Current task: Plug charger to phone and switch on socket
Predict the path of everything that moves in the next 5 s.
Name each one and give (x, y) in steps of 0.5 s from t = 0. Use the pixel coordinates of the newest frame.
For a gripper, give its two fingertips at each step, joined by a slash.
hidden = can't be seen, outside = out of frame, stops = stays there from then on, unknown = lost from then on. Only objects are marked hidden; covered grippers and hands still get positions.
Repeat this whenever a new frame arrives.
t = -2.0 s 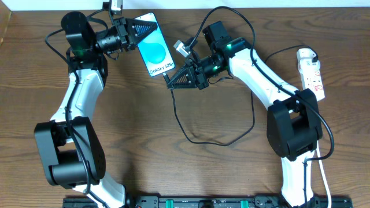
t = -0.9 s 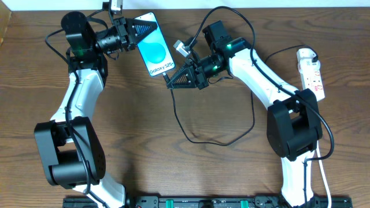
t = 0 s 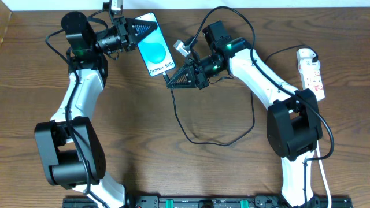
Galaxy smartphone with blue screen: (154, 44) (154, 44) (153, 43) (151, 41) (149, 40) (149, 40) (143, 46) (139, 46) (141, 49) (143, 54) (143, 54)
black charger cable: (253, 110) (253, 110) (252, 109) (251, 109) (249, 109) (249, 109) (247, 109) stops
robot's left gripper: (155, 25)/(155, 24) (156, 25)/(156, 25) (154, 24)/(154, 24) (153, 22)/(153, 22) (154, 22)/(154, 22) (154, 22)/(154, 22) (148, 26)/(148, 26) (144, 27)/(144, 26) (146, 32)/(146, 32) (147, 35)/(147, 35) (147, 35)/(147, 35)
robot's right gripper: (169, 85)/(169, 85) (169, 85)/(169, 85) (167, 83)/(167, 83) (164, 79)/(164, 79) (161, 79)/(161, 79) (161, 78)/(161, 78) (166, 78)/(161, 69) (191, 58)/(192, 54) (210, 60)/(228, 62) (262, 29)/(285, 35) (320, 32)/(346, 43)

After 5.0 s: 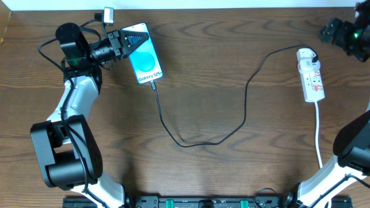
robot's right gripper: (320, 32)/(346, 43) (309, 62)/(329, 66) (308, 59)/(332, 63) (305, 63)/(328, 68) (304, 63)/(327, 68) (298, 68)/(319, 73) (298, 69)/(320, 74) (295, 66)/(317, 70) stops

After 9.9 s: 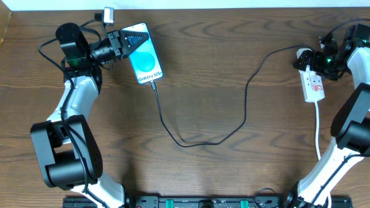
Galaxy smartphone with blue screen: (143, 54) (143, 54) (143, 54) (143, 54) (159, 57) (177, 75) (186, 85) (193, 91) (195, 98) (198, 101) (199, 101)
black charger cable: (246, 110) (246, 110) (246, 110) (246, 110) (249, 113) (259, 122) (264, 127) (268, 129) (270, 131) (272, 132) (273, 132)
robot's left gripper: (147, 35)/(147, 35) (147, 35)/(147, 35) (147, 35)/(147, 35) (147, 35)/(147, 35) (164, 38)/(164, 38) (183, 63)/(184, 62) (194, 78)/(194, 77) (198, 79)/(198, 79) (199, 87)/(200, 86) (203, 89)/(204, 89) (204, 91)/(205, 91)
robot's right gripper: (294, 66)/(315, 73) (309, 64)/(330, 76) (319, 53)/(344, 63) stops

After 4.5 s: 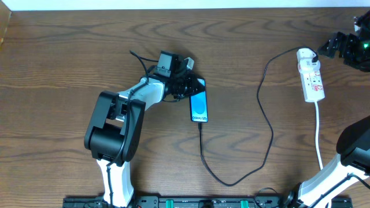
robot's left gripper: (203, 89)/(204, 89) (204, 91)/(205, 91) (203, 91)/(205, 90) (200, 92)/(208, 88) (197, 92)/(210, 86) (193, 92)/(206, 85) (190, 92)/(204, 84) (185, 92)/(201, 85) (182, 93)/(197, 85) (171, 97)/(187, 89) (162, 89)/(181, 84)

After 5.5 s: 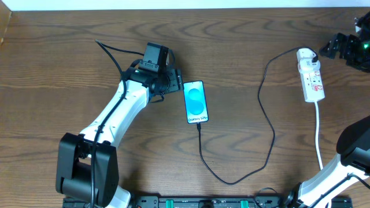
robot's left gripper: (162, 86)/(181, 82) (162, 86)/(181, 82) (159, 83)/(179, 79) (146, 84)/(167, 80) (124, 104)/(145, 99) (101, 113)/(122, 106) (99, 122)/(120, 115) (102, 120)/(125, 116) (104, 119)/(128, 117) (101, 119)/(124, 116) (101, 119)/(125, 116)

